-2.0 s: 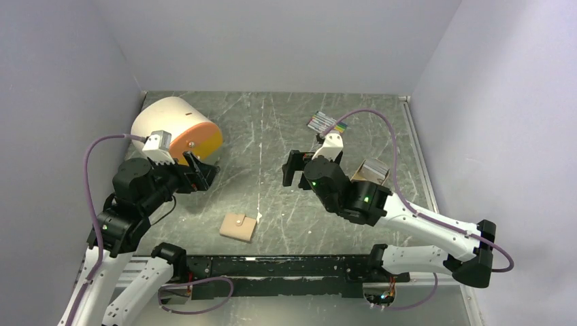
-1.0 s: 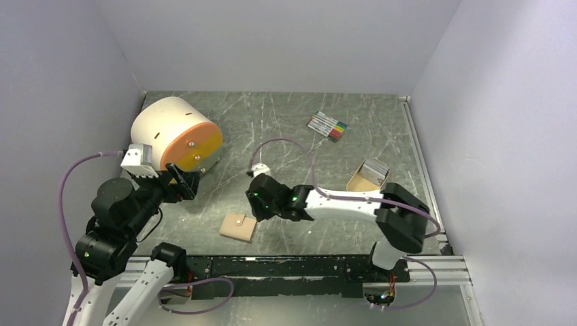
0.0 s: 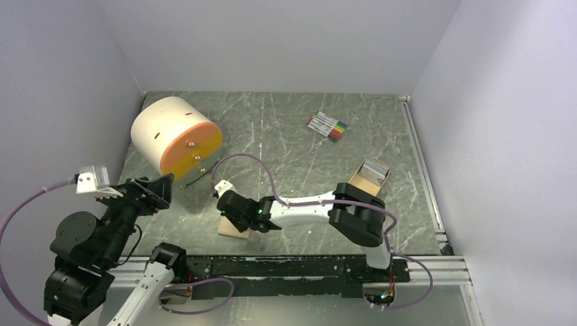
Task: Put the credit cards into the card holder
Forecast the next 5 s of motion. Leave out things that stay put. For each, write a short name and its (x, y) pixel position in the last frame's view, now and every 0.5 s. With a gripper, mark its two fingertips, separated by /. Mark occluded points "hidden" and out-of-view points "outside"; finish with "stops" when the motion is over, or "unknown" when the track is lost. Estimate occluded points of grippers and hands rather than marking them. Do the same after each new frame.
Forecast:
tan card holder with blue sleeves: (235, 226) (241, 222) (243, 221) (243, 222) (259, 217) (269, 213) (270, 208) (275, 212) (279, 204) (283, 194) (285, 191)
robot's left gripper: (149, 176)/(171, 172) (181, 179)/(198, 175) (178, 176)/(195, 171) (165, 175)/(183, 170) (172, 178)/(190, 173) (215, 191)/(227, 186) (227, 196)/(239, 191) (239, 202)/(248, 197) (245, 203)/(253, 199) (251, 205)/(261, 200) (259, 199)/(270, 194)
robot's right gripper: (237, 220)/(238, 219) (259, 208)/(259, 208) (239, 214)/(246, 207) (238, 217)/(245, 209) (251, 211)/(252, 211) (277, 200)/(278, 200) (278, 193)/(278, 193) (281, 195)/(281, 195) (292, 180)/(293, 180) (302, 180)/(302, 180) (311, 184)/(311, 184)

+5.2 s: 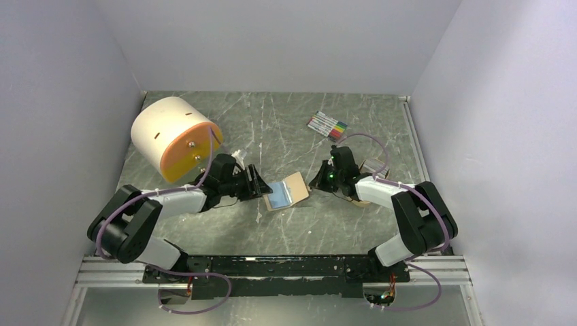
tan card holder with blue sleeves: (286, 192) (287, 193) (288, 193) (294, 192) (296, 192) (294, 194) (288, 200) (279, 211) (276, 214) stops
robot's left gripper: (262, 195)/(272, 191) (262, 192)/(275, 188) (264, 194)/(275, 190) (274, 190)/(278, 188) (279, 189)/(280, 189) (282, 191)/(282, 191) (272, 194)/(272, 194) (263, 204)/(263, 204) (261, 207)/(261, 207) (258, 209)/(259, 209) (256, 210)/(260, 208)
robot's right gripper: (311, 185)/(311, 185) (313, 187)/(314, 187) (314, 189)/(315, 189) (314, 190)/(315, 190) (315, 190)/(315, 190) (316, 191)/(319, 192) (286, 189)/(297, 189) (262, 207)/(273, 205) (262, 212)/(271, 211) (265, 214)/(273, 213) (268, 214)/(272, 213)

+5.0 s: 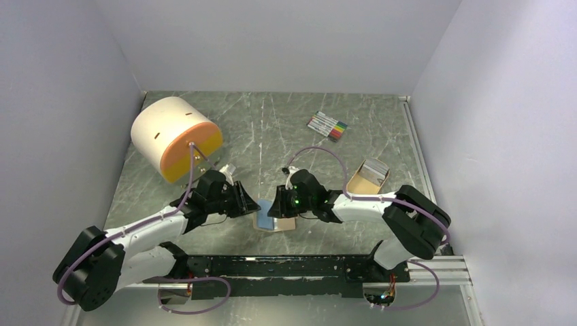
robot's right gripper: (268, 214)/(272, 213) (270, 218)/(275, 217) (271, 217)/(276, 217) (271, 217)/(276, 217) (263, 209)/(274, 208) (258, 215)/(271, 213) (266, 215)/(278, 213) (261, 212)/(274, 211) (255, 217)/(268, 216) stops

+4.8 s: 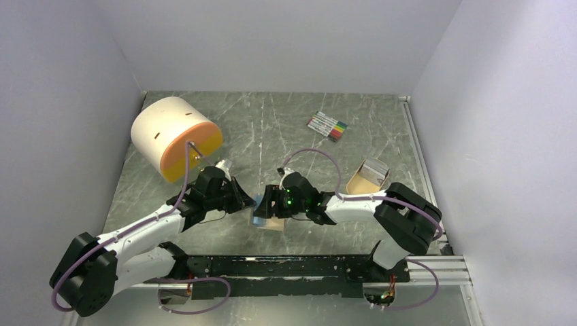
robot's left gripper: (255, 203)/(255, 203) (253, 205)/(253, 205) (251, 207)/(253, 206) (244, 207)/(251, 205) (250, 207)/(256, 205) (255, 208)/(256, 208) stops
robot's right gripper: (255, 213)/(268, 213) (261, 212)/(276, 210) (273, 193)/(289, 192) (319, 164)/(336, 166) (346, 168)/(365, 161) (357, 178)/(372, 167) (369, 172)/(380, 162) (371, 174)/(380, 163) (373, 171)/(379, 164) (375, 169)/(378, 165) (373, 170)/(376, 167)

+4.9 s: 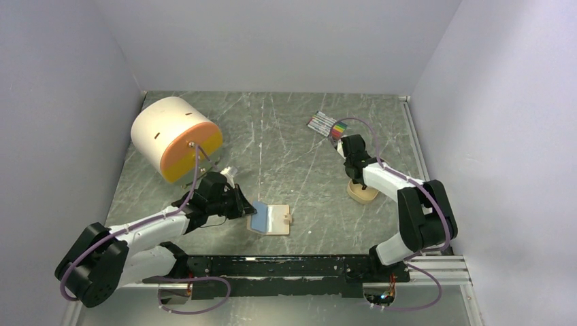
robot's right gripper: (374, 169)/(377, 166) (371, 171)/(371, 170) (361, 161)/(361, 160) (336, 154)/(336, 154) (295, 170)/(295, 170) (268, 205)/(268, 205) (270, 213)/(271, 213) (275, 208)/(275, 208) stops

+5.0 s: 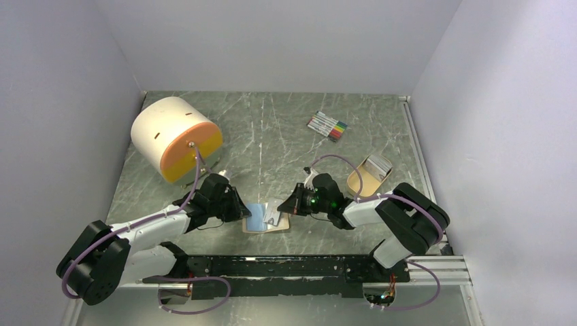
robot's right gripper: (279, 208)/(279, 208) (278, 210)/(278, 210) (277, 213)/(277, 213) (275, 214)/(275, 214) (272, 214)/(272, 214) stops

